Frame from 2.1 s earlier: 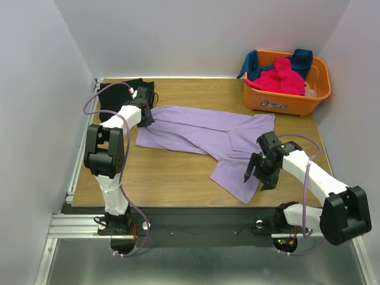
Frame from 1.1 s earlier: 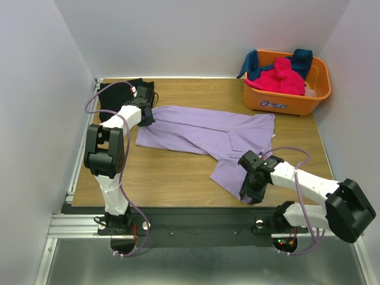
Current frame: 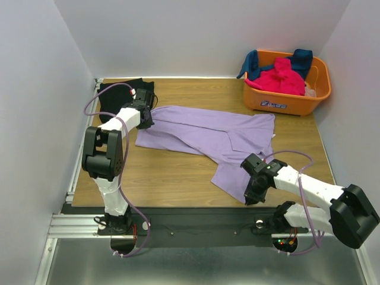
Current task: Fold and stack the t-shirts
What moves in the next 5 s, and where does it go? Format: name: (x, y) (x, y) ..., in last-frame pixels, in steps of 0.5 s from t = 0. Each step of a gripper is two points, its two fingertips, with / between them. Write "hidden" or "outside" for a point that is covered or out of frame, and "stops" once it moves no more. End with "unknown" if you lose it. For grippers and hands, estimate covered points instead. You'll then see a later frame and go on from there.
lavender t-shirt: (218, 141) (218, 142) (216, 145) (215, 143) (212, 138) (209, 133) (208, 131) stops
robot's left gripper: (146, 127)/(146, 127) (142, 135)/(142, 135) (140, 144)/(140, 144) (143, 135)/(143, 135) (144, 126)/(144, 126) (140, 121)/(140, 121) (143, 117)/(143, 117) (143, 118)/(143, 118) (144, 116)/(144, 116) (134, 113)/(151, 110) (144, 113)/(162, 111)
robot's right gripper: (247, 204)/(247, 204) (250, 200)/(250, 200) (255, 197)/(255, 197) (247, 180)/(247, 180) (252, 151)/(252, 151) (255, 133)/(255, 133) (261, 121)/(261, 121) (261, 115)/(261, 115) (263, 110)/(263, 110) (260, 109)/(268, 113) (268, 124)/(284, 132)

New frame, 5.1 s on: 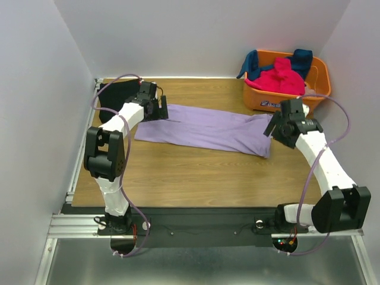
robot's left gripper: (147, 120)/(165, 117) (144, 133)/(161, 129) (144, 134)/(161, 129) (143, 133)/(160, 128) (143, 133)/(159, 127) (139, 132)/(155, 126) (139, 132)/(154, 125) (137, 132)/(153, 126) (155, 116)/(173, 112) (175, 128)/(191, 126) (175, 129)/(191, 128)
robot's right gripper: (268, 135)/(284, 143) (265, 151)/(281, 160) (268, 154)/(283, 163) (267, 154)/(280, 161) (267, 154)/(277, 158) (272, 157)/(272, 157) (284, 138)/(284, 138) (282, 142)/(295, 144) (256, 156)/(270, 159) (256, 160)/(269, 164) (261, 154)/(269, 157)

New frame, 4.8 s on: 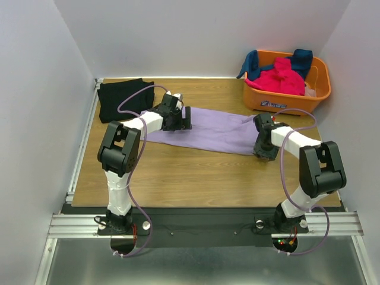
lavender t-shirt: (204, 130) (206, 129) (207, 128) (206, 128) (205, 127) (202, 127) (197, 126) (199, 132) (203, 138) stops
robot's left gripper: (175, 129)/(192, 128) (174, 129)/(191, 128) (174, 129)/(190, 127) (173, 129)/(190, 128) (171, 130)/(188, 129) (169, 132)/(185, 130) (167, 134)/(183, 132) (164, 140)/(181, 137) (156, 147)/(173, 145) (156, 144)/(174, 142) (156, 144)/(173, 142)
robot's right gripper: (259, 156)/(270, 159) (265, 154)/(272, 157) (269, 154)/(279, 157) (262, 150)/(271, 154) (259, 145)/(266, 147) (262, 142)/(262, 142) (277, 135)/(277, 135) (291, 132)/(295, 133) (295, 132)/(312, 137) (267, 135)/(283, 141) (263, 149)/(274, 154)

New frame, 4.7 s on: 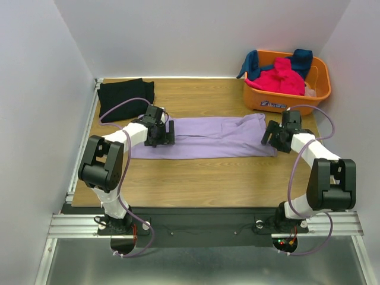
lavender t-shirt: (203, 138) (203, 138) (204, 138) (205, 138) (207, 138) (207, 138) (206, 139) (209, 149) (217, 165) (203, 167) (197, 168)
robot's left gripper: (156, 145)/(174, 143) (155, 143)/(173, 141) (153, 141)/(170, 140) (153, 141)/(171, 140) (148, 130)/(167, 128) (157, 138)/(175, 136) (160, 149)/(178, 146) (172, 174)/(189, 170) (189, 207)/(207, 202) (197, 218)/(218, 216) (186, 198)/(205, 189)
robot's right gripper: (263, 142)/(278, 148) (267, 151)/(270, 153) (276, 147)/(277, 147) (278, 152)/(279, 153) (278, 139)/(294, 144) (255, 127)/(270, 133) (251, 141)/(265, 146) (253, 140)/(267, 144) (250, 133)/(265, 136) (221, 125)/(235, 126) (212, 112)/(228, 113)

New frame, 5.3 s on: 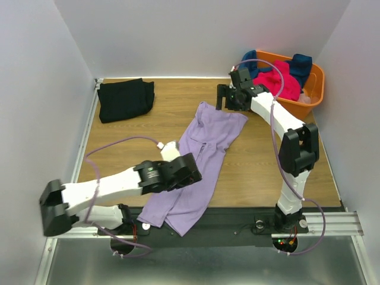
lavender t-shirt: (195, 169) (195, 169) (193, 162) (192, 153) (194, 145) (194, 144) (194, 144) (195, 143) (199, 141) stops
robot's left gripper: (181, 182)/(201, 176) (188, 173)/(209, 175) (186, 167)/(206, 167) (194, 145)/(212, 142) (197, 123)/(215, 120) (182, 148)/(201, 149) (183, 160)/(202, 163) (188, 166)/(206, 169) (193, 163)/(211, 165) (183, 155)/(202, 154) (172, 196)/(191, 192)
robot's right gripper: (216, 108)/(234, 109) (213, 134)/(230, 133) (206, 123)/(222, 122) (199, 106)/(215, 106) (198, 101)/(213, 100) (200, 100)/(217, 98) (194, 135)/(210, 133) (195, 135)/(212, 133) (193, 130)/(210, 128) (206, 135)/(224, 133) (218, 184)/(236, 185)

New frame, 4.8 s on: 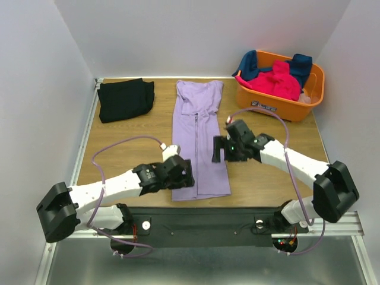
robot's left gripper: (175, 183)/(194, 181) (171, 199)/(190, 192) (171, 201)/(189, 194) (167, 204)/(186, 196) (166, 207)/(182, 201) (170, 198)/(183, 193) (170, 195)/(182, 190) (171, 198)/(181, 194) (176, 197)/(178, 196) (186, 193)/(186, 193) (194, 191)/(194, 191)
robot's right gripper: (212, 161)/(230, 161) (221, 189)/(238, 192) (224, 190)/(236, 193) (223, 190)/(229, 191) (221, 190)/(226, 191) (221, 191)/(226, 191) (220, 190)/(225, 191) (219, 190)/(224, 191) (220, 190)/(224, 191) (228, 192)/(228, 192) (227, 186)/(227, 186)

